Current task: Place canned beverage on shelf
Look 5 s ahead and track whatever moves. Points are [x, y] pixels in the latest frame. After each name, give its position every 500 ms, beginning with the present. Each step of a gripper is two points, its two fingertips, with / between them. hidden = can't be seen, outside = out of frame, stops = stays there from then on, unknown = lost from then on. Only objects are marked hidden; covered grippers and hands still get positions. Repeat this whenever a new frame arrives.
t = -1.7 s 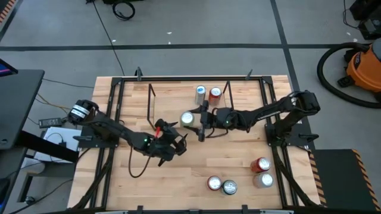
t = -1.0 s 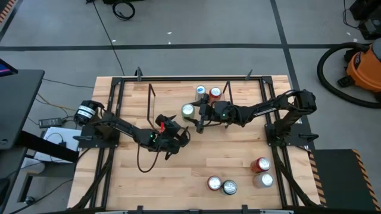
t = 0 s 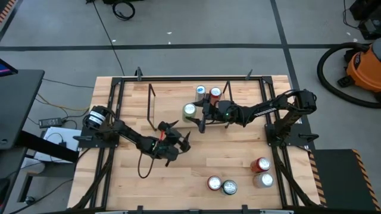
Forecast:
light green can: [189, 113] [192, 116] [188, 118] [184, 118] [179, 118] [174, 116] [176, 113] stops
robot's left gripper: [179, 121]/[191, 131] [179, 126]/[189, 139] [178, 128]/[188, 142] [177, 131]/[186, 145] [175, 132]/[184, 146] [173, 133]/[182, 147] [172, 133]/[180, 147] [171, 133]/[180, 146] [171, 130]/[181, 143] [172, 123]/[182, 134] [169, 117]/[182, 126]
robot's right gripper: [186, 117]/[189, 105] [190, 121]/[193, 109] [183, 122]/[186, 111] [183, 121]/[186, 109] [176, 120]/[179, 108] [170, 117]/[174, 105] [172, 117]/[176, 105] [173, 117]/[177, 103] [177, 116]/[181, 100] [194, 133]/[196, 118] [203, 135]/[205, 121]

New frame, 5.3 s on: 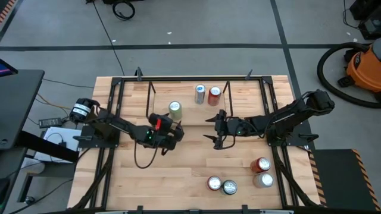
light green can: [176, 111] [176, 111] [177, 111] [177, 111] [177, 111] [177, 111] [177, 111] [177, 111] [177, 111] [178, 108] [181, 100]
robot's left gripper: [170, 113]/[181, 120] [174, 117]/[185, 126] [180, 117]/[186, 130] [180, 108]/[182, 123] [176, 98]/[178, 112] [176, 99]/[177, 112] [178, 102]/[178, 115] [179, 106]/[178, 118] [179, 107]/[179, 117] [180, 102]/[179, 113] [182, 92]/[180, 103]
robot's right gripper: [203, 135]/[206, 121] [204, 137]/[205, 122] [207, 135]/[209, 121] [208, 138]/[210, 123] [209, 138]/[210, 123] [208, 138]/[210, 123] [208, 138]/[210, 123] stops

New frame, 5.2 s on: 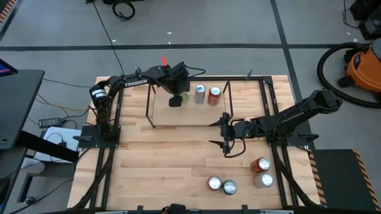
robot's left gripper: [183, 89]/[183, 100] [185, 87]/[184, 97] [185, 88]/[184, 98] [185, 89]/[184, 99] [185, 89]/[184, 99] [187, 89]/[186, 100] [187, 87]/[186, 98] [186, 87]/[185, 101] [186, 86]/[185, 100] [188, 84]/[187, 98] [190, 79]/[190, 93]

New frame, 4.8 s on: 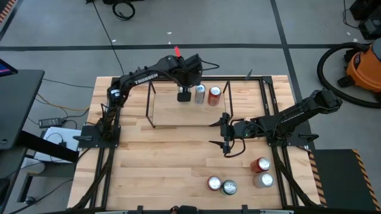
red can: [214, 183] [214, 183] [214, 183] [214, 183] [214, 183] [214, 183] [214, 183] hidden [213, 178] [214, 172] [214, 166]
robot's left gripper: [190, 81]/[189, 96] [193, 83]/[193, 99] [196, 124]/[192, 141] [203, 159]/[199, 176] [213, 166]/[210, 184] [210, 176]/[207, 195] [219, 175]/[217, 194] [221, 173]/[219, 190] [215, 169]/[212, 186] [208, 154]/[208, 169] [209, 159]/[210, 175]
robot's right gripper: [209, 141]/[209, 126] [209, 141]/[209, 126] [218, 139]/[219, 124] [227, 133]/[228, 119] [219, 139]/[221, 125] [220, 144]/[221, 130] stops

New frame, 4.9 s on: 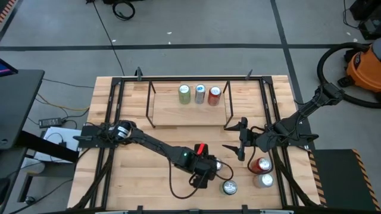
red can: [214, 166] hidden hidden hidden hidden hidden [213, 111] stops
robot's left gripper: [209, 157]/[208, 173] [214, 156]/[217, 173] [220, 156]/[222, 173] [218, 156]/[219, 169] [204, 136]/[203, 150] [211, 114]/[209, 127] [217, 101]/[216, 113] [217, 103]/[215, 115] stops

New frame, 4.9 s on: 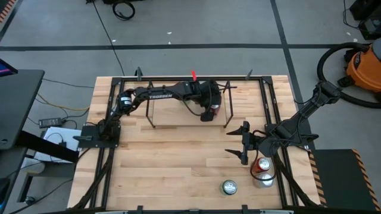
dark green can: [229, 187] [229, 187] [229, 187] [229, 187] [229, 187] [229, 187] [229, 187] [226, 181] [222, 165] [220, 157] [220, 157]
robot's left gripper: [217, 101]/[216, 115] [217, 101]/[216, 116] [221, 94]/[219, 110] [208, 90]/[207, 105] [212, 114]/[209, 128] [210, 131]/[206, 146] [204, 138]/[201, 154] [202, 144]/[199, 160] [201, 144]/[199, 161] [201, 144]/[199, 160] [206, 143]/[204, 159]
robot's right gripper: [225, 150]/[226, 134] [225, 150]/[226, 134] [225, 150]/[226, 134] [225, 150]/[227, 134] [227, 157]/[226, 141] [235, 186]/[226, 170] [230, 196]/[221, 180] [225, 190]/[219, 174] [214, 169]/[214, 154] [209, 161]/[210, 146] [216, 153]/[218, 137]

